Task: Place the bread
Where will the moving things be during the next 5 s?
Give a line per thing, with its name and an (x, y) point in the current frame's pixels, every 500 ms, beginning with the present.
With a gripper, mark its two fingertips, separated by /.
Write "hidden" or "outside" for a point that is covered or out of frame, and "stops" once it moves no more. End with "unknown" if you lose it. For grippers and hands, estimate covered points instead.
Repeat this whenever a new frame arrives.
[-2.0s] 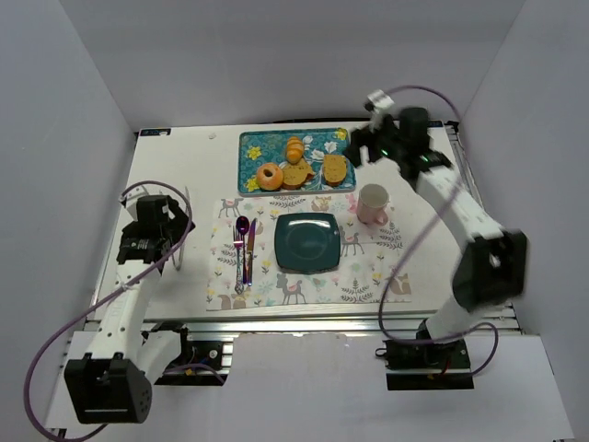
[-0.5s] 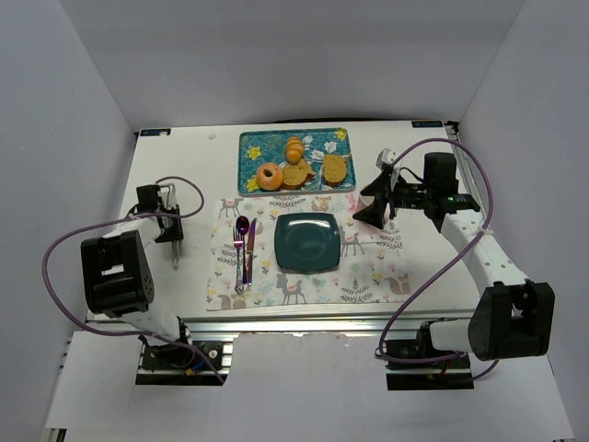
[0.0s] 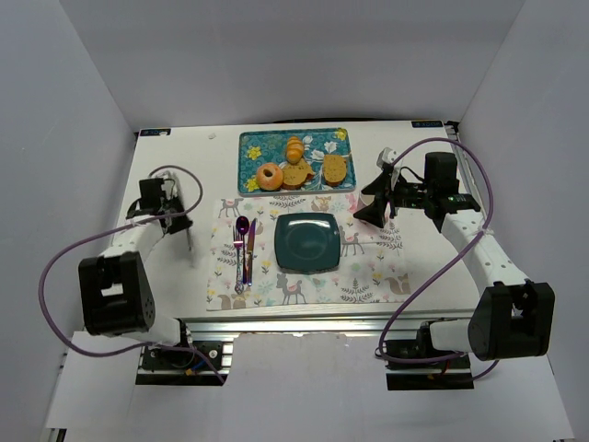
metal tongs: (182, 215) (257, 180) (298, 173) (304, 180) (307, 192) (305, 198) (301, 200) (296, 197) (291, 195) (289, 200) (291, 202)
robot's left gripper: (188, 224)/(191, 223) (267, 189)/(270, 183) (303, 180)/(305, 170) (311, 183)/(311, 172) (312, 200)/(313, 189) (310, 207)/(312, 196) (305, 205)/(306, 194) (300, 205)/(301, 194) (297, 203)/(297, 192) stops
robot's right gripper: (353, 214)/(361, 192) (353, 213)/(362, 191) (358, 208)/(368, 185) (360, 210)/(371, 188) (362, 212)/(373, 190) (363, 213)/(374, 192) (365, 213)/(376, 193) stops

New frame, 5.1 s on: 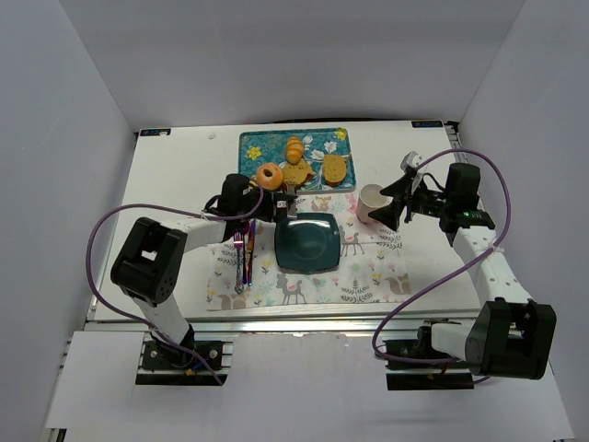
large bread slice: (296, 174) (297, 173) (299, 168) (303, 168) (309, 157) (310, 179) (308, 221) (305, 231) stops
metal tongs: (292, 203) (293, 198) (296, 189) (297, 188) (299, 186) (291, 217) (285, 258) (281, 270) (277, 273) (261, 255) (188, 233)
robot's left gripper: (296, 208)/(297, 197) (297, 202)/(298, 197) (302, 190)/(301, 185) (302, 189)/(302, 184) (305, 190)/(305, 185) (294, 230)/(295, 225) (286, 274)/(288, 269) (282, 283)/(287, 273) (277, 283)/(279, 280) (240, 237)/(244, 236) (180, 238)/(184, 237)
robot's right gripper: (368, 212)/(380, 192) (368, 212)/(380, 192) (368, 212)/(380, 191) (368, 212)/(380, 191) (369, 212)/(380, 190) (369, 213)/(380, 192) (369, 215)/(381, 193) (370, 216)/(382, 194) (370, 216)/(382, 194) (359, 232)/(367, 205) (350, 240)/(355, 211)

